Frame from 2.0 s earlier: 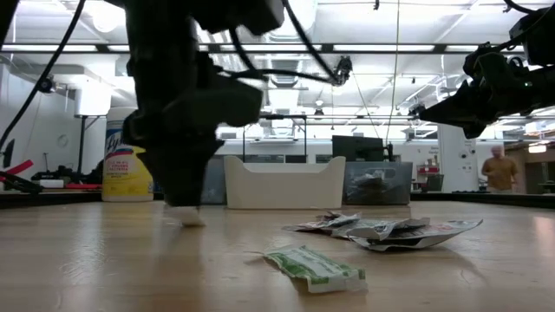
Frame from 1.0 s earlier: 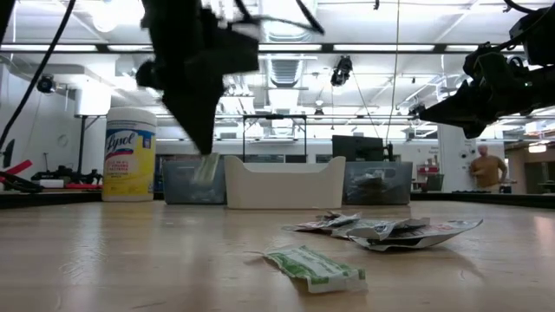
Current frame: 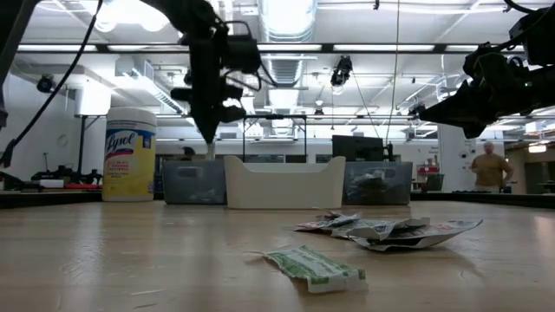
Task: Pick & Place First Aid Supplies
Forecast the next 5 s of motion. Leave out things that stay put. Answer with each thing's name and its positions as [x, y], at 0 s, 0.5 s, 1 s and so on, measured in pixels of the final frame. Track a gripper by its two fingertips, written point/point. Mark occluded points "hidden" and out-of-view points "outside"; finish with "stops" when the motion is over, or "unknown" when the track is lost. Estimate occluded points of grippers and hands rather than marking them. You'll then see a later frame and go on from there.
green and white bandage packet: [313, 268] [313, 268] [313, 268] [313, 268] [313, 268] [313, 268] [313, 268] [312, 267] [278, 253] [233, 238] [206, 225]
robot's left gripper: [212, 138]/[212, 138] [211, 165]/[212, 166] [222, 136]/[227, 136] [275, 62]/[279, 53] [316, 94]/[326, 84] [278, 187]/[291, 179] [290, 193]/[303, 185] [262, 253]/[276, 249] [237, 275]/[247, 276] [204, 276]/[204, 277] [192, 207]/[192, 207]

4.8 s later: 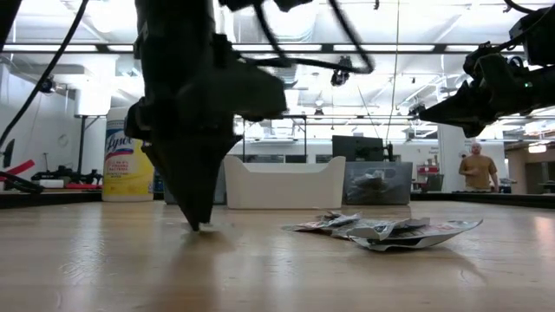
green and white bandage packet: [206, 227] [206, 222] [206, 218] [206, 218] [206, 218] [206, 218] [204, 218] [191, 197] [229, 91] [219, 153] hidden
robot's left gripper: [199, 236]/[199, 236] [203, 157]/[204, 157] [215, 76]/[215, 76] [230, 77]/[235, 75] [196, 168]/[220, 161] [189, 204]/[213, 201] [184, 226]/[203, 227] [188, 213]/[188, 213] [227, 81]/[227, 81] [219, 139]/[219, 139] [209, 157]/[215, 158]

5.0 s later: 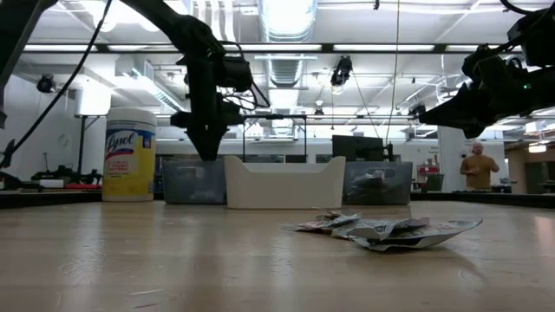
red and white sachet: [316, 225] [316, 225] [316, 225] [316, 225] [277, 224] [246, 216] [272, 140] [280, 132] hidden hidden hidden
robot's left gripper: [209, 157]/[215, 158] [267, 101]/[273, 99] [306, 110]/[316, 105] [313, 192]/[328, 188] [264, 236]/[280, 238] [239, 238]/[240, 238] [296, 101]/[296, 101] [278, 141]/[278, 141] [271, 153]/[280, 153] [329, 88]/[336, 83] [352, 133]/[362, 131]

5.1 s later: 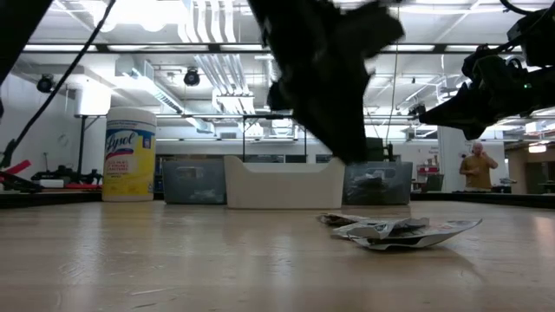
white printed sachet: [343, 218] [343, 219] [343, 219] [342, 219] [342, 218] [342, 218] [342, 218] [347, 213] [347, 208] [331, 209] [317, 211]
brown and white sachet: [342, 223] [342, 223] [342, 223] [342, 223] [342, 223] [342, 223] [342, 223] [342, 222] [336, 220] [322, 221] [311, 222]
robot's left gripper: [350, 154]/[361, 153] [329, 208]/[340, 211] [315, 230]/[325, 234] [342, 198]/[342, 198] [355, 146]/[355, 146] [334, 185]/[340, 184] [316, 207]/[337, 201] [324, 216]/[346, 211] [319, 225]/[340, 221] [293, 258]/[300, 258] [306, 217]/[306, 217]

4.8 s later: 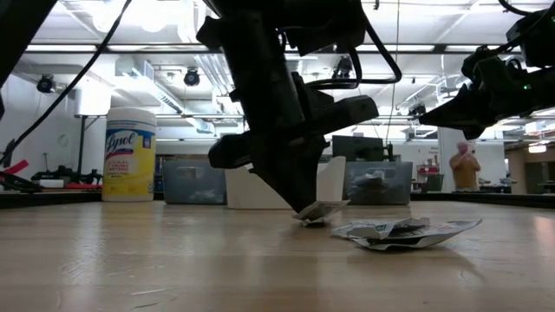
white printed sachet: [321, 210] [312, 213] [305, 215] [305, 215] [305, 215] [306, 214] [315, 213] [334, 209] [353, 205] [363, 199] [341, 129]
brown and white sachet: [314, 222] [307, 222] [302, 222] [302, 222] [302, 222] [302, 221] [305, 220] [312, 221] [318, 222] stops
robot's left gripper: [299, 250]/[299, 250] [315, 161]/[315, 161] [318, 113]/[318, 113] [291, 179]/[309, 173] [287, 204]/[303, 201] [296, 214]/[312, 211] [302, 222]/[303, 222] [323, 203]/[323, 203] [330, 194]/[330, 194] [341, 188]/[341, 188] [342, 117]/[342, 117]

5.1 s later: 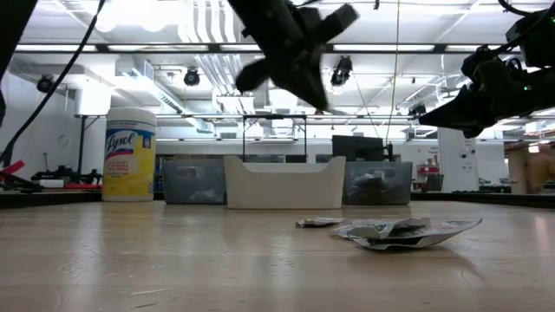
brown and white sachet: [319, 222] [319, 222] [319, 222] [319, 222] [319, 222] [315, 221] [310, 221] [290, 202] [279, 117] hidden hidden
robot's left gripper: [326, 105]/[326, 105] [280, 146]/[280, 146] [279, 172]/[283, 172] [316, 116]/[325, 108] [311, 172]/[328, 167] [304, 206]/[323, 203] [273, 278]/[287, 280] [300, 195]/[300, 195] [296, 115]/[296, 115] [291, 174]/[292, 174] [295, 155]/[301, 152]

